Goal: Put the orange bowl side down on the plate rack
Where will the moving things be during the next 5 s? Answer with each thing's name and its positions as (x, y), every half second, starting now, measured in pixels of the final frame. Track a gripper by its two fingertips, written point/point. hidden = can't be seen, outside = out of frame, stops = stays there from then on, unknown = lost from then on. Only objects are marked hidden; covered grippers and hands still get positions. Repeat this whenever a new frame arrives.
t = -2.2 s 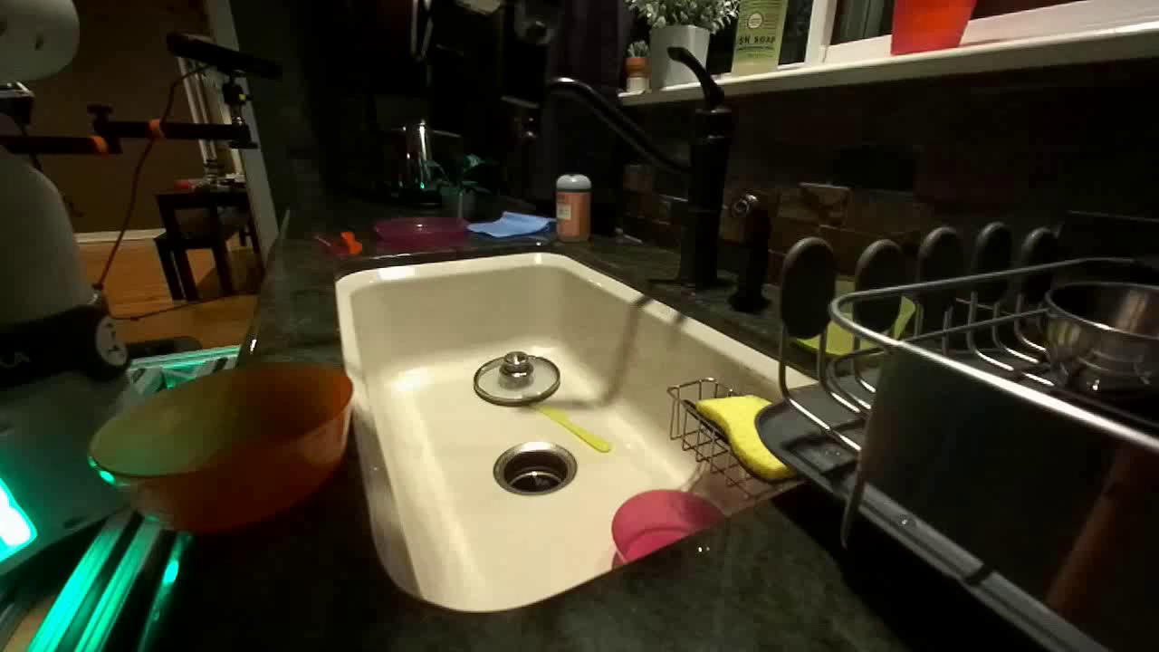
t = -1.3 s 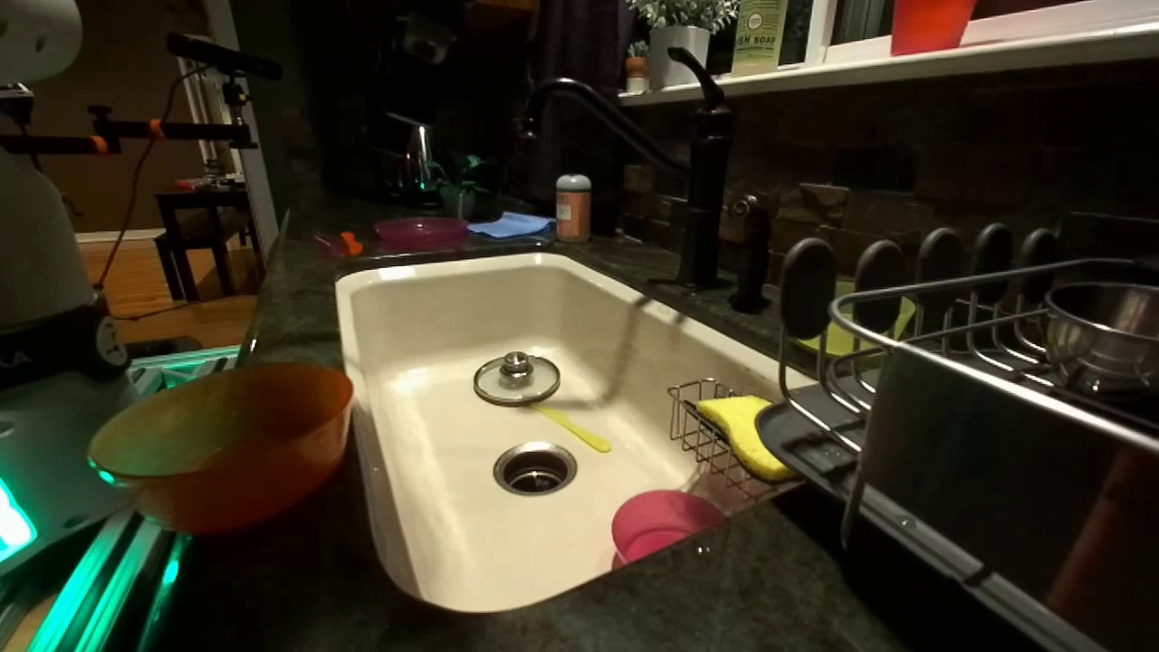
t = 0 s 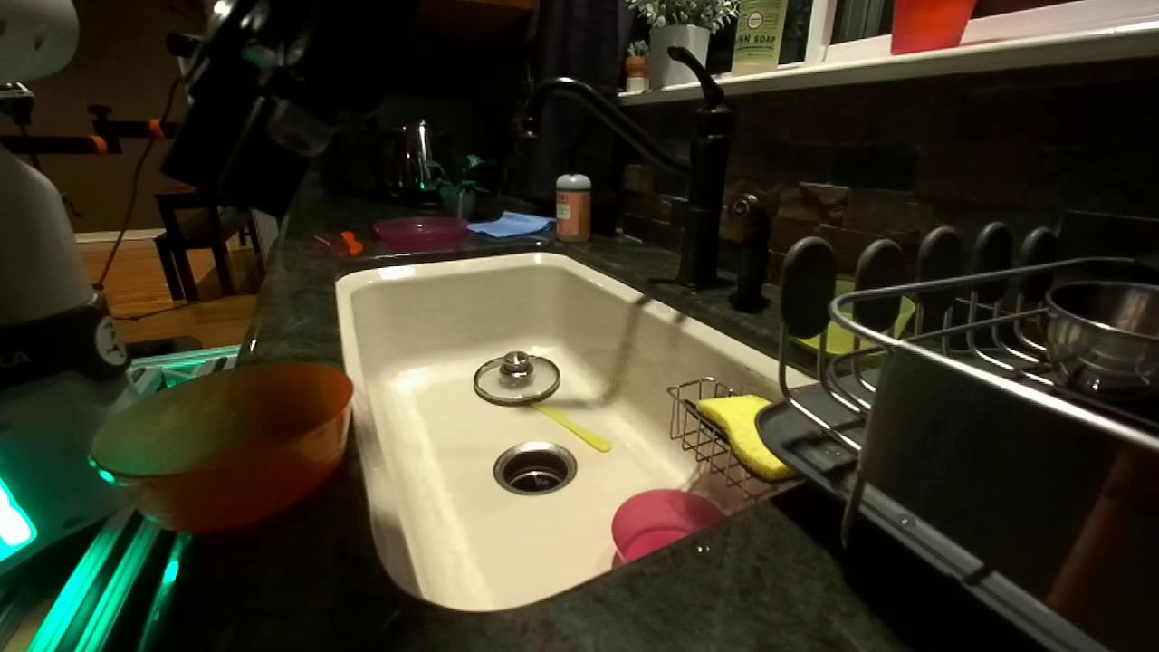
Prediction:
orange plastic bowl: (223, 444) (223, 444) (223, 444) (223, 444) (223, 444) (223, 444) (228, 444) (267, 444) (311, 428) (399, 300) (536, 150)
gripper: (245, 207)/(185, 186) (77, 253)/(82, 228) (274, 375)/(242, 332) (190, 459)/(213, 382) (143, 494)/(201, 406) (174, 492)/(237, 406) (204, 522)/(266, 439) (242, 526)/(260, 497) (284, 492)/(288, 485) (376, 299)/(376, 300) (560, 73)/(558, 81)

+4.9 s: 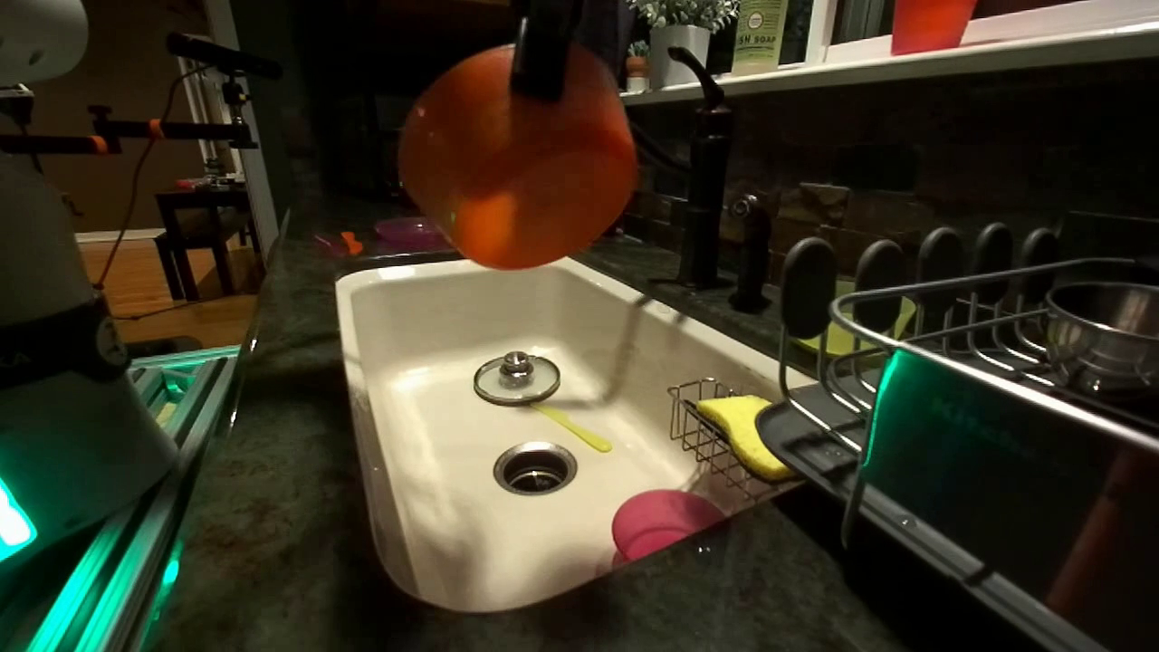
orange plastic bowl: (518, 156) (643, 110) (742, 73) (812, 70) (853, 94) (860, 112) (867, 130) (910, 191) (977, 280) (1044, 370) (1058, 388)
gripper: (537, 92)/(535, 99) (684, 1)/(681, 11) outside outside outside outside (886, 6)/(885, 16) (883, 20)/(881, 38) (867, 25)/(853, 129) outside/(830, 176) outside/(902, 105)

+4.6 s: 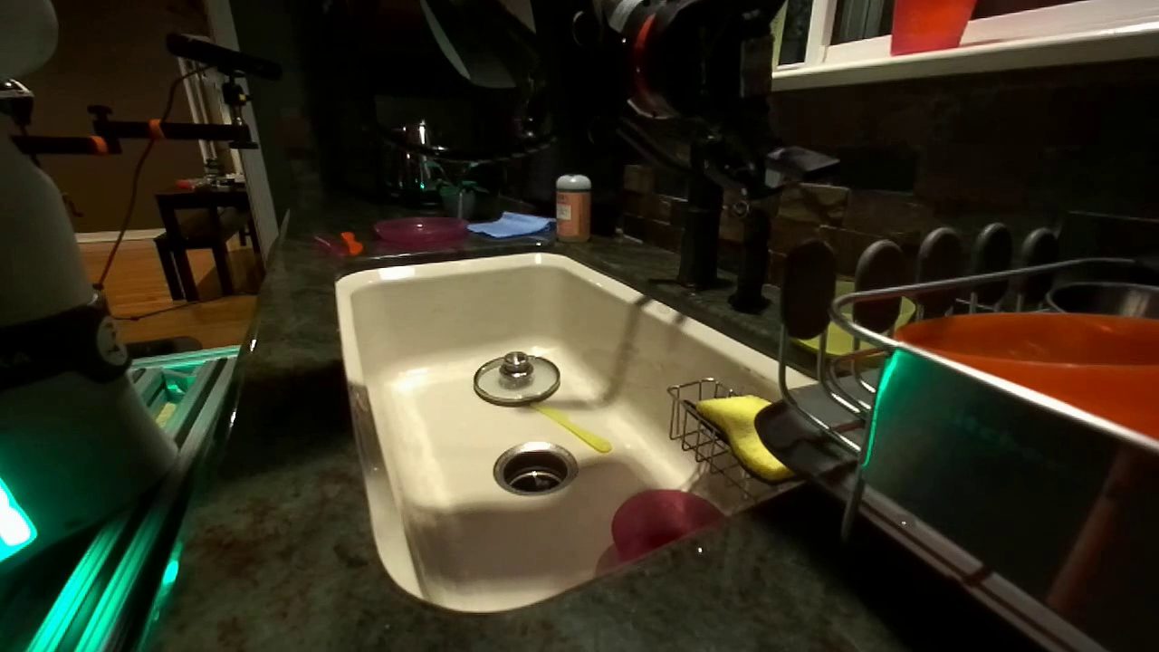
orange plastic bowl: (1058, 388) (1058, 388) (1058, 388) (1058, 388) (1058, 388) (1058, 388) (1058, 388) (1083, 323) (1112, 249) (1093, 170) (1056, 143)
gripper: outside/(834, 162) outside/(937, 82) outside/(1009, 90) outside/(894, 223) outside/(936, 221) outside/(1022, 285) outside/(1072, 384) outside outside outside (1157, 47)/(1150, 54)

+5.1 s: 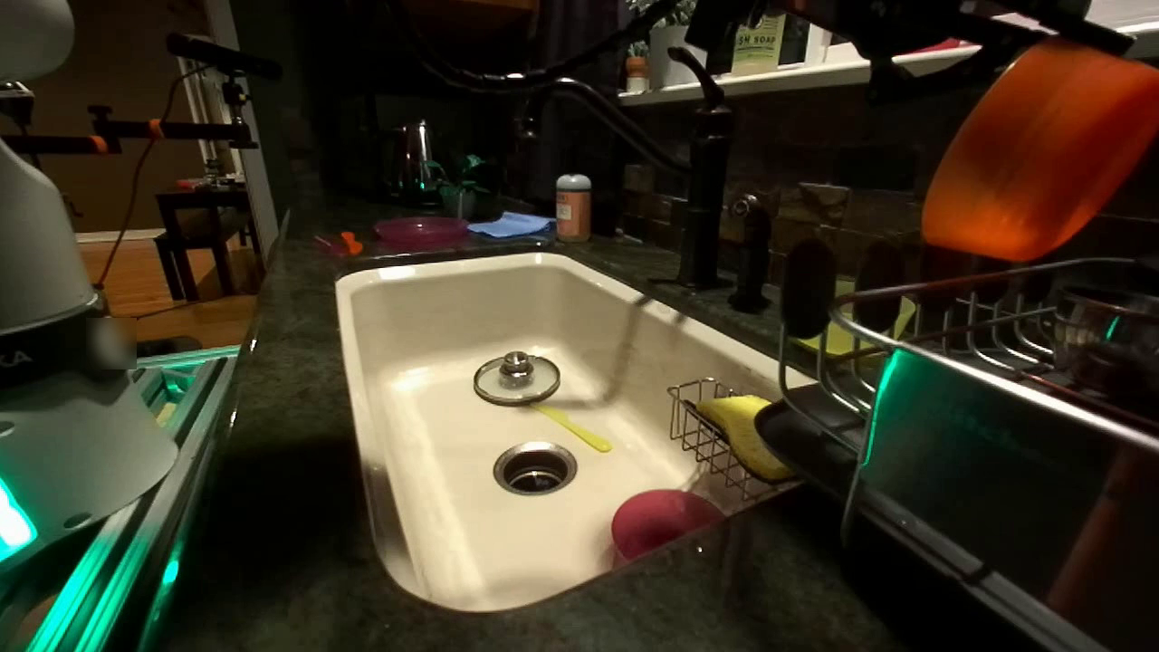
orange plastic bowl: (1043, 149) (1036, 140) (1022, 157) (1006, 176) (996, 180) (987, 182) (978, 185) stops
gripper: (1134, 49)/(1128, 55) (1099, 38)/(1095, 44) (1065, 55)/(1062, 62) (1034, 81)/(1032, 87) (1008, 88)/(1005, 96) (1007, 87)/(982, 159) (1000, 54)/(950, 202) outside/(972, 149) outside/(967, 121) (1016, 20)/(920, 157) outside/(904, 101)

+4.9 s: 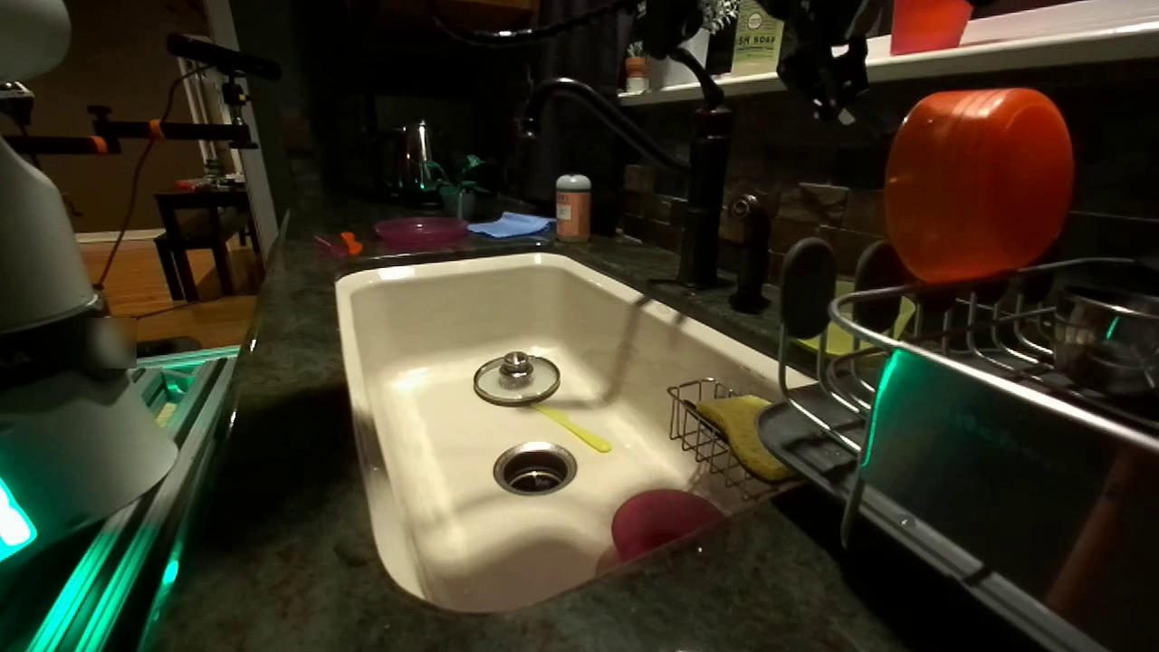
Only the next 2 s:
gripper: outside/(905, 129) outside/(898, 6) outside outside outside

